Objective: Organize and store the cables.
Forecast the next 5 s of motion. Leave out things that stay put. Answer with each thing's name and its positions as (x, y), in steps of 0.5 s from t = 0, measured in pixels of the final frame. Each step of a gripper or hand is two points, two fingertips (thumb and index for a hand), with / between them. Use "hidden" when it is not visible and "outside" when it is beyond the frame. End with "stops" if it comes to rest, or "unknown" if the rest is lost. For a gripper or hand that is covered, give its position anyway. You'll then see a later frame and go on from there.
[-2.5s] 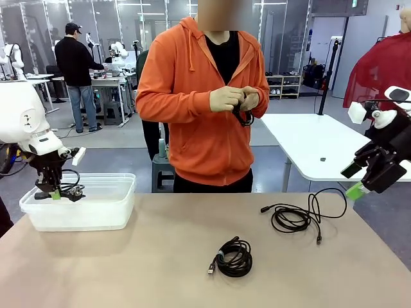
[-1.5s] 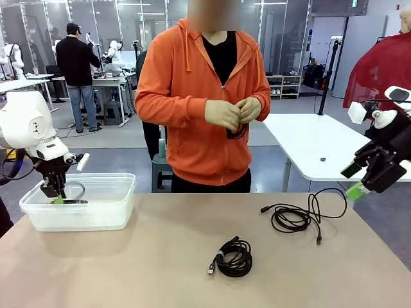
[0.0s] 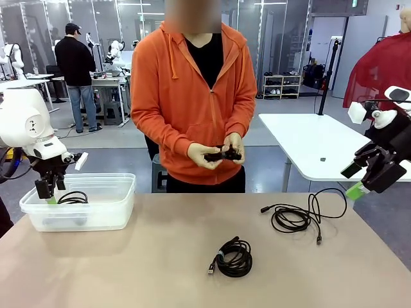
black power cord with plug: (223, 154) (210, 195) (203, 222) (198, 229) (189, 230) stops
long thin black cable: (302, 215) (302, 215) (302, 215) (302, 215) (302, 215) (302, 215) (302, 215) (302, 215) (302, 215) (302, 215) (292, 207)
hand on the left: (220, 150)/(222, 160) (206, 186)/(205, 200) (197, 213)/(191, 226) (189, 216)/(177, 226) (191, 191)/(183, 194) (184, 196)/(178, 201) (190, 195)/(186, 202) (188, 196)/(183, 202) (247, 178)/(243, 185) (283, 195)/(276, 205) (296, 198)/(289, 208)
hand on the right: (225, 147)/(232, 155) (255, 157)/(257, 165) (274, 166)/(273, 172) (276, 170)/(276, 175) (271, 175)/(270, 180) (266, 173)/(266, 179) (256, 166)/(258, 171) (256, 175)/(257, 182) (260, 172)/(260, 178) (259, 166)/(259, 172) (260, 161)/(260, 168)
robot's left gripper: (52, 205)/(62, 190) (52, 205)/(62, 190) (52, 198)/(62, 182) (39, 187)/(53, 168) (36, 196)/(56, 174) (36, 197)/(58, 175) (68, 203)/(88, 181) (118, 208)/(131, 188) (159, 204)/(165, 189) (169, 210)/(171, 195) (170, 208)/(172, 193)

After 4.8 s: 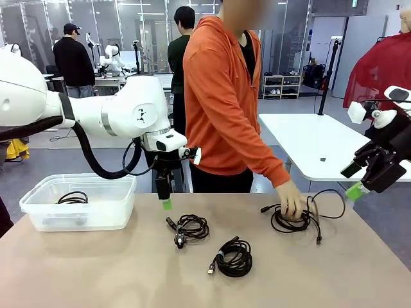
long thin black cable: (302, 216) (277, 195) (271, 187) (272, 141) (269, 107) (254, 135) (253, 131) (252, 111) (252, 104) (254, 111) (254, 111)
hand on the left: (304, 206)/(297, 217) (283, 187)/(278, 196) (279, 172)/(267, 180) (271, 129)/(269, 132) (254, 100)/(266, 101) (238, 115)/(246, 126) (227, 110)/(236, 127) (228, 98)/(233, 112) (232, 93)/(232, 104) (236, 94)/(236, 106) (237, 93)/(236, 103)
hand on the right: (258, 162)/(258, 169) (263, 161)/(264, 167) (280, 161)/(284, 166) (282, 134)/(276, 147) (285, 112)/(266, 125) (253, 114)/(255, 129) (250, 117)/(256, 126) (250, 106)/(241, 116) (243, 99)/(236, 110) (246, 104)/(241, 113) (256, 107)/(253, 117)
robot's left gripper: (168, 207)/(170, 192) (170, 209)/(172, 194) (173, 209)/(170, 196) (195, 204)/(173, 199) (198, 213)/(171, 212) (196, 216)/(167, 216) (197, 215)/(168, 218) (195, 220)/(168, 227) (191, 226)/(166, 232) (189, 225)/(164, 231) (181, 232)/(174, 234)

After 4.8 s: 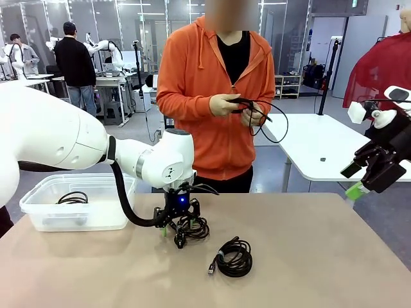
black power cord with plug: (189, 230) (190, 230) (192, 229) (191, 224) (183, 203) (181, 201) (179, 199) (145, 179) (110, 179) (75, 185) (57, 190)
long thin black cable: (256, 115) (251, 106) (247, 112) (243, 122) (244, 130) (249, 127) (255, 125) (251, 115) (250, 108) (251, 101) (251, 107)
hand on the left: (240, 96)/(238, 106) (232, 88)/(234, 99) (231, 89)/(232, 101) (236, 100)/(234, 111) (234, 107)/(232, 117) (234, 105)/(234, 116) (234, 104)/(236, 114) (227, 103)/(229, 110) (232, 99)/(235, 106) (239, 94)/(243, 101) (244, 96)/(246, 104)
hand on the right: (251, 107)/(250, 117) (263, 108)/(258, 117) (277, 125)/(281, 137) (247, 111)/(250, 115) (254, 107)/(249, 116) (248, 107)/(243, 116) (243, 107)/(238, 116) (233, 105)/(231, 112) (236, 102)/(234, 110) (244, 98)/(240, 108) (248, 101)/(243, 110)
robot's left gripper: (188, 228)/(167, 234) (187, 228)/(171, 232) (183, 231)/(178, 232) (180, 225)/(178, 226) (175, 202)/(170, 203) (171, 198)/(166, 199) (171, 197)/(165, 198) (144, 178)/(139, 178) (78, 168)/(72, 168) (46, 182)/(41, 182) (50, 189)/(45, 190)

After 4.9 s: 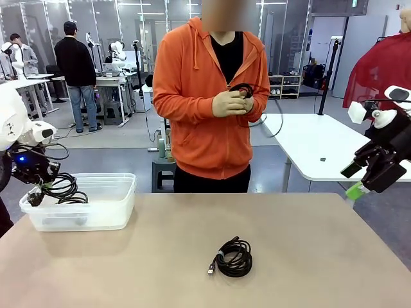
black power cord with plug: (56, 189) (60, 193) (68, 201) (68, 204) stops
long thin black cable: (251, 102) (250, 124) (250, 126) (253, 127) (255, 121) (253, 116) (250, 121) (251, 121) (254, 118) (258, 116) (262, 114)
hand on the left: (245, 93)/(247, 102) (239, 106)/(243, 112) (240, 112)/(246, 120) (240, 113)/(244, 122) (240, 114)/(242, 122) (242, 113)/(242, 120) (242, 115)/(242, 122) (242, 119)/(244, 127) (244, 122)/(248, 130) (244, 122)/(248, 127) (245, 121)/(249, 124)
hand on the right: (249, 98)/(243, 108) (247, 110)/(243, 117) (247, 108)/(246, 122) (249, 112)/(257, 127) (251, 111)/(255, 124) (252, 114)/(247, 122) (250, 119)/(249, 130) (247, 118)/(253, 130) (247, 113)/(258, 125) (251, 113)/(265, 123) (254, 112)/(272, 121)
robot's left gripper: (49, 189)/(43, 190) (56, 194)/(51, 194) (64, 193)/(45, 194) (65, 186)/(40, 188) (66, 185)/(38, 188) (66, 185)/(38, 188) (66, 185)/(38, 188) (64, 179)/(36, 181) (54, 163)/(28, 160) (69, 176)/(45, 169) (91, 187)/(63, 181)

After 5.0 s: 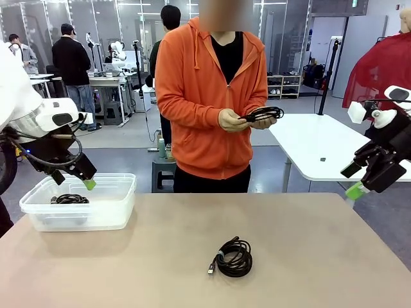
long thin black cable: (262, 114) (253, 107) (249, 105) (250, 111) (247, 114) (245, 109) (244, 105) (243, 107) (242, 109) (241, 106) (245, 109)
hand on the left: (245, 121)/(249, 124) (247, 108)/(250, 113) (246, 101)/(249, 110) (243, 105)/(245, 116) (244, 109)/(243, 119) (243, 105)/(242, 116) (235, 102)/(241, 113) (234, 104)/(239, 114) (233, 107)/(236, 115) (240, 103)/(241, 111) (240, 111)/(240, 118)
hand on the right: (254, 112)/(272, 121) (254, 109)/(255, 116) (255, 109)/(248, 114) (255, 110)/(253, 119) (251, 107)/(254, 120) (251, 100)/(251, 114) (251, 96)/(248, 110) (251, 95)/(245, 108) (251, 94)/(241, 106) (250, 95)/(243, 106) (252, 97)/(246, 113)
robot's left gripper: (91, 187)/(63, 181) (89, 187)/(61, 181) (90, 187)/(63, 181) (131, 195)/(114, 178) (175, 210)/(162, 189) (222, 223)/(212, 200) (228, 225)/(221, 202) (232, 222)/(226, 200) (233, 223)/(226, 201) (232, 231)/(216, 212) (232, 240)/(208, 224)

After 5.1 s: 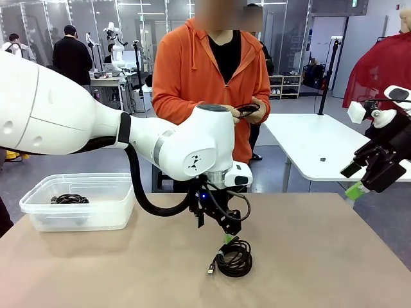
long thin black cable: (245, 110) (246, 111) (246, 112) (251, 113) (264, 114) (274, 115) (277, 118) (278, 118) (277, 120) (284, 120) (296, 120)
coiled black USB cable with blue tie: (232, 257) (232, 257) (232, 257) (232, 258) (232, 260) (229, 252) (222, 231) (218, 218) (216, 214) (169, 184) (118, 179)
hand on the left: (240, 114)/(239, 121) (240, 112)/(241, 119) (241, 110)/(243, 117) (246, 109)/(249, 116) (257, 109)/(262, 116) (268, 111)/(272, 118) (277, 113)/(276, 123) (280, 114)/(277, 124) (273, 119)/(273, 126) (278, 121)/(276, 128) (295, 121)/(291, 128)
hand on the right: (253, 98)/(247, 114) (255, 101)/(247, 115) (257, 104)/(248, 117) (261, 106)/(257, 117) (269, 108)/(280, 116) (275, 109)/(294, 117) (281, 111)/(294, 121) (283, 111)/(293, 121) (277, 112)/(297, 125) (280, 113)/(301, 124) (291, 113)/(306, 122)
robot's left gripper: (229, 240)/(204, 225) (226, 248)/(201, 234) (229, 257)/(203, 245) (223, 260)/(212, 256) (223, 259)/(215, 256) (222, 255)/(218, 253) (213, 216)/(210, 215) (209, 212)/(205, 210) (208, 211)/(205, 209) (165, 178)/(162, 177) (104, 179)/(100, 179)

